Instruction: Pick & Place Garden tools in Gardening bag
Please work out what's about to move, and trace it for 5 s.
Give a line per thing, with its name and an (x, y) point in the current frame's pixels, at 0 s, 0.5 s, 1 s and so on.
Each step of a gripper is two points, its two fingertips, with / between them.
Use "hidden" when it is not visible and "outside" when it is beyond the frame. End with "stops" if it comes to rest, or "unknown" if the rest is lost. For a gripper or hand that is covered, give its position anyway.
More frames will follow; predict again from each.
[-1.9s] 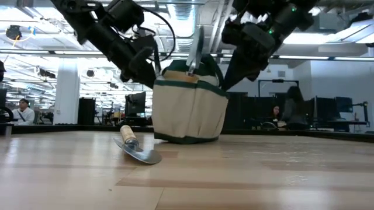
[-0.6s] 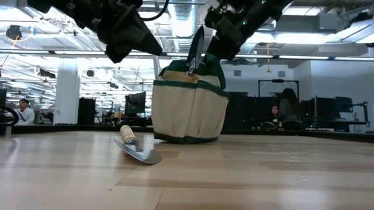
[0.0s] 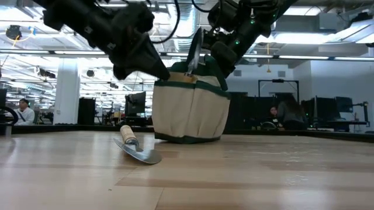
narrow metal trowel: (189, 72) (174, 77) (161, 83) (156, 87) stops
robot's left gripper: (168, 76)/(168, 76) (168, 87)/(168, 87) (164, 96)/(164, 96) (161, 98)/(161, 98) (155, 53)/(155, 53) (138, 25)/(138, 25) (93, 24)/(92, 24) (72, 31)/(72, 30) (82, 31)/(82, 31) (82, 52)/(82, 52) (64, 58)/(63, 57)
robot's right gripper: (198, 88)/(198, 88) (208, 91)/(208, 91) (210, 92)/(210, 92) (210, 92)/(210, 92) (204, 88)/(204, 88) (191, 38)/(191, 38) outside (151, 23)/(151, 23) (150, 53)/(150, 53) (152, 52)/(152, 52) (154, 44)/(154, 44)

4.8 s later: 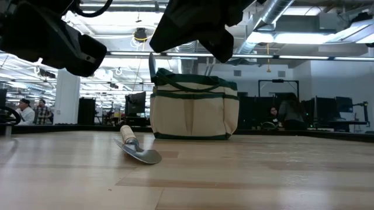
wide trowel with wooden handle: (136, 146) (136, 146) (144, 146) (158, 144) (175, 139) (174, 139) (174, 139) (174, 139) (174, 139) (174, 138) (187, 124)
robot's left gripper: (78, 61)/(78, 61) (77, 79)/(77, 78) (86, 122)/(85, 122) (154, 138)/(154, 138) (167, 130)/(167, 130) (162, 134)/(162, 134) (162, 134)/(162, 134) (162, 134)/(162, 134) (163, 134)/(163, 134) (163, 134)/(163, 133) (162, 114)/(162, 114)
robot's right gripper: (153, 47)/(153, 47) (154, 44)/(154, 44) (165, 58)/(165, 58) (181, 74)/(181, 74) (205, 95)/(205, 95) (200, 142)/(206, 142) (188, 115)/(192, 116) (189, 123)/(193, 122) (198, 145)/(201, 141) (195, 141)/(197, 140) (218, 129)/(218, 129)

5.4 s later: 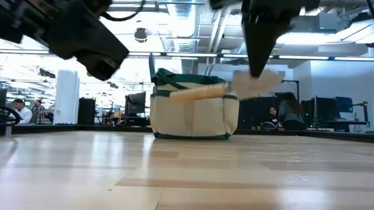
wide trowel with wooden handle: (228, 88) (222, 46) (214, 45) (205, 43) (193, 44) (184, 44) (182, 43) (182, 43) (183, 43) (183, 44) (181, 4)
robot's left gripper: (127, 53)/(127, 53) (106, 52)/(106, 51) (121, 52)/(120, 51) (135, 48)/(126, 36) (134, 71)/(126, 60) (161, 60)/(155, 48) (159, 57)/(155, 50) (159, 56)/(156, 51) (159, 56)/(156, 51) (160, 57)/(158, 52) (172, 14)/(169, 8)
robot's right gripper: (250, 80)/(250, 80) (243, 37)/(243, 37) (239, 28)/(239, 28) (238, 29)/(238, 29) (219, 32)/(219, 32) (217, 30)/(217, 30) (217, 30)/(217, 30) (217, 30)/(217, 30) (225, 25)/(224, 27) outside outside

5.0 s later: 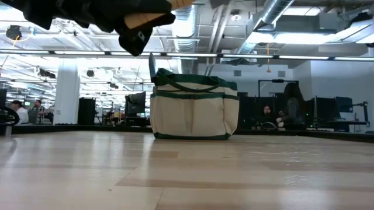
robot's left gripper: (172, 14)/(169, 8) (170, 16)/(167, 10) (169, 15)/(165, 8) (172, 4)/outside outside outside outside stops
robot's right gripper: outside outside outside outside outside (238, 13)/(238, 13) (231, 24)/(231, 24) (231, 23)/(231, 23) outside outside outside

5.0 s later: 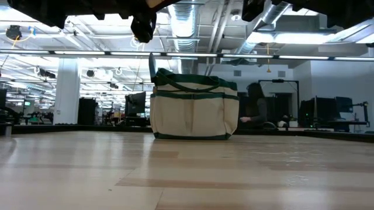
wide trowel with wooden handle: (184, 0) (184, 0) (184, 0) (216, 24) (227, 43) (220, 55) (219, 69) (216, 80) (211, 88) (208, 93) (208, 93)
robot's left gripper: outside outside outside (188, 4)/outside (188, 4)/outside (188, 4)/outside (188, 4)/outside (188, 4)/outside (188, 5)/outside (188, 5)/outside outside
robot's right gripper: outside outside outside (244, 2)/(244, 2) (246, 26)/(246, 26) (228, 26)/(228, 26) (228, 43)/(228, 43) (221, 69)/(221, 69) (215, 74)/(215, 74) (223, 32)/(221, 37) outside

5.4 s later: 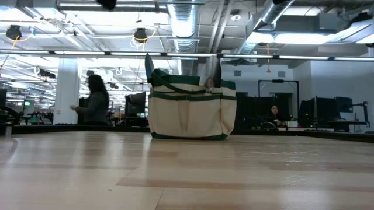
robot's left gripper: outside outside outside outside outside outside outside outside (95, 37)/(95, 37) (98, 46)/(98, 46) (99, 49)/(99, 49)
robot's right gripper: outside outside outside outside outside outside outside outside (313, 36)/(313, 36) (314, 46)/(314, 46) (314, 46)/(314, 46)

